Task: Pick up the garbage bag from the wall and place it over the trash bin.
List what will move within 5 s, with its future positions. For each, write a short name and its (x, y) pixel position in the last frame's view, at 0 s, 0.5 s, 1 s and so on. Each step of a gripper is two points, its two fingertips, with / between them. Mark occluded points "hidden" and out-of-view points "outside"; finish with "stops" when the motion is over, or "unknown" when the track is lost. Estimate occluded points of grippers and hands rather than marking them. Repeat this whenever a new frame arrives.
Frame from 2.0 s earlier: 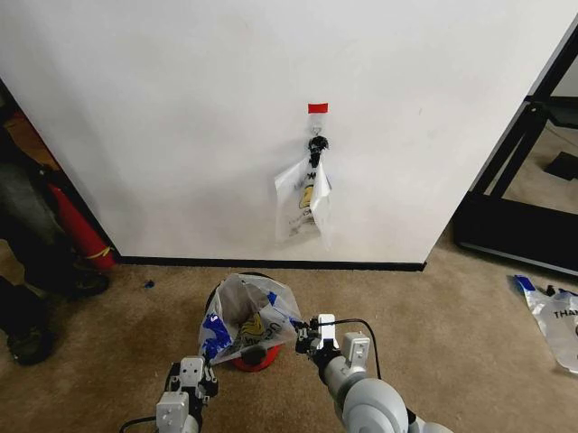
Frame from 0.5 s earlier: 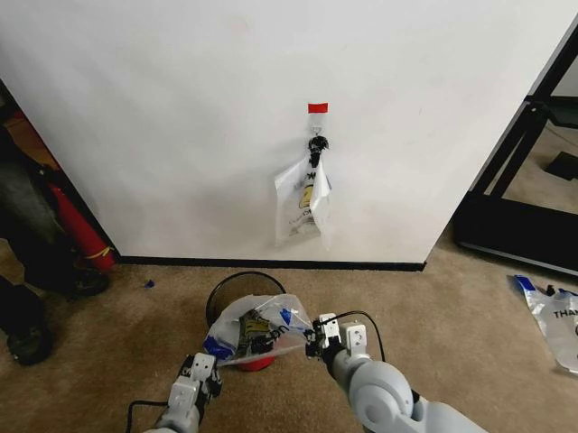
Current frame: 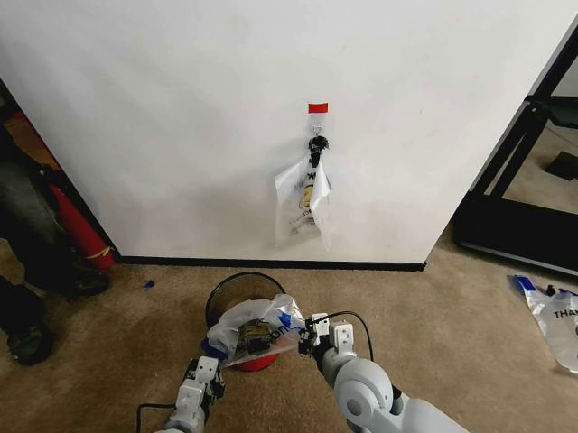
robot's left gripper: (216, 361)/(216, 361) (216, 360)/(216, 360) (220, 356)/(220, 356) (215, 357)/(223, 359) (210, 346)/(238, 356) (200, 339)/(239, 353) (198, 306)/(238, 316) (199, 241)/(233, 249) (235, 245)/(257, 259) (223, 245)/(240, 264) (225, 260)/(239, 278)
robot's right gripper: (301, 329)/(300, 329) (300, 326)/(300, 326) (301, 323)/(301, 323) (303, 321)/(296, 322) (323, 315)/(299, 321) (333, 315)/(301, 325) (328, 302)/(302, 313) (353, 289)/(328, 297) (375, 294)/(349, 301) (373, 298)/(347, 304) (372, 299)/(345, 304)

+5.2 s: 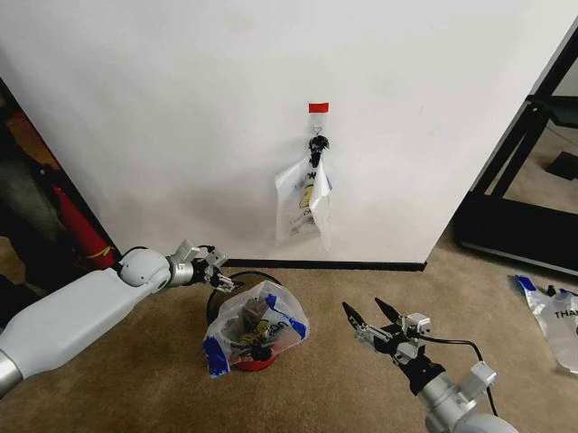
white plastic bag with blue handles: (256, 325) (256, 325) (260, 324) (266, 323) (283, 309) (300, 301) (304, 301) (308, 301) stops
black mesh trash bin with red base: (247, 320) (247, 320) (247, 316) (248, 310) (257, 300) (271, 301) (276, 306) (281, 310) stops
robot's left gripper: (228, 264)/(242, 281) (232, 276)/(237, 283) (236, 283)/(237, 284) (229, 274)/(230, 275) (230, 272)/(231, 272) (240, 276)/(241, 275) (243, 281)/(244, 280) (248, 302)/(249, 301) (253, 304)/(254, 303) (251, 310)/(258, 306) (235, 312)/(257, 301)
robot's right gripper: (373, 299)/(346, 304) (372, 297)/(345, 301) (371, 298)/(344, 301) (369, 299)/(341, 302) (367, 297)/(340, 300) (378, 294)/(350, 296) (389, 284)/(360, 283) stops

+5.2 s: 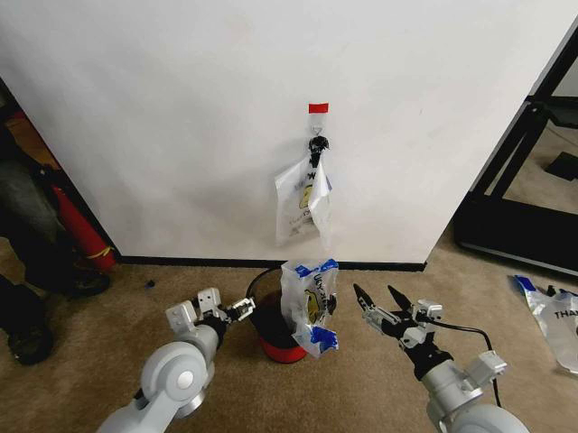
robot's left gripper: (222, 306)/(252, 295) (245, 270)/(282, 273) (281, 256)/(314, 278) (295, 249)/(321, 272) (289, 269)/(302, 282) (293, 280)/(293, 280) (291, 286)/(291, 286) (291, 287)/(291, 287) (291, 289)/(291, 289) stops
robot's right gripper: (386, 287)/(357, 287) (407, 299)/(375, 294) (403, 302)/(371, 298) (399, 304)/(367, 302) (397, 301)/(365, 299) (386, 300)/(354, 299) (356, 289)/(327, 292) (340, 288)/(312, 295) (335, 292)/(308, 298) (326, 295)/(313, 297) (318, 297)/(317, 298)

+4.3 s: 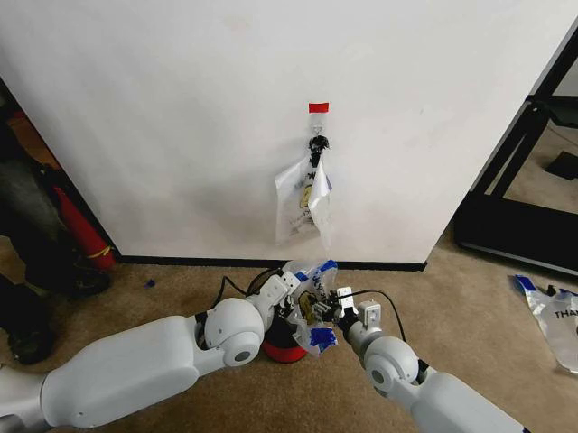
black mesh trash bin with red base: (284, 314) (283, 316) (286, 317) (292, 316) (296, 315) (297, 316) stops
robot's left gripper: (290, 289)/(290, 289) (291, 291)/(291, 291) (289, 283)/(289, 283) (255, 278)/(255, 278) (254, 282)/(262, 288) (272, 256)/(293, 280) (295, 254)/(313, 284) (296, 255)/(307, 276) (301, 260)/(304, 265) (298, 257)/(298, 258) (282, 260)/(282, 260)
robot's right gripper: (329, 293)/(310, 297) (319, 299)/(315, 299) (322, 297)/(321, 297) (330, 294)/(329, 294) (331, 293)/(330, 293) (328, 295)/(327, 295) (332, 300)/(331, 300) (335, 301)/(335, 301) stops

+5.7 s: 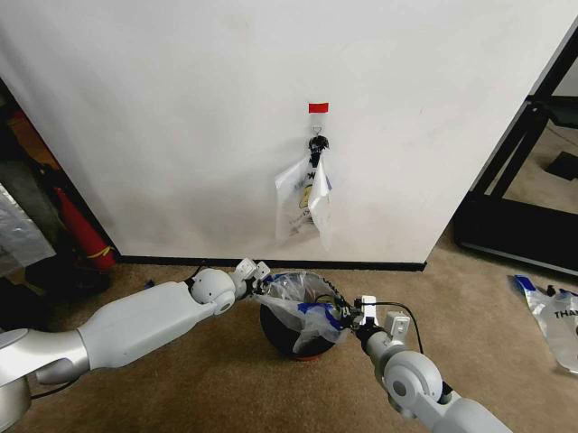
robot's left gripper: (263, 282)/(263, 283) (261, 262)/(268, 269) (248, 249)/(268, 267) (250, 264)/(272, 295) (273, 286)/(282, 321) (279, 287)/(284, 306) (275, 302)/(275, 303) (264, 313)/(264, 313) (250, 346)/(250, 346) (267, 369)/(267, 369) (261, 340)/(265, 353)

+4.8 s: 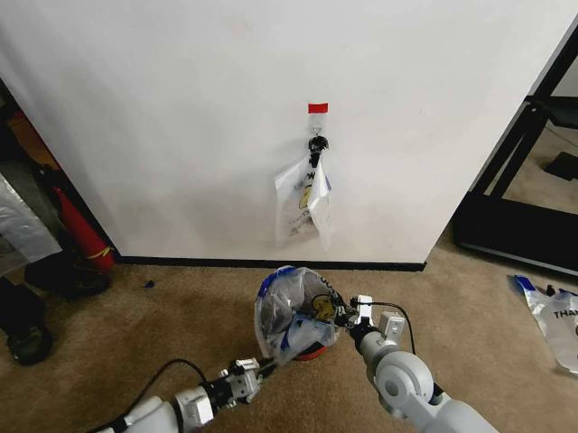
robot's left gripper: (275, 361)/(276, 365) (253, 314)/(262, 339) (284, 296)/(305, 334) (278, 299)/(302, 313) (297, 313)/(308, 320) (298, 322)/(303, 325) (305, 317)/(305, 317) (306, 345)/(306, 345) (314, 383)/(314, 383) (303, 374)/(304, 375) (293, 364)/(293, 364)

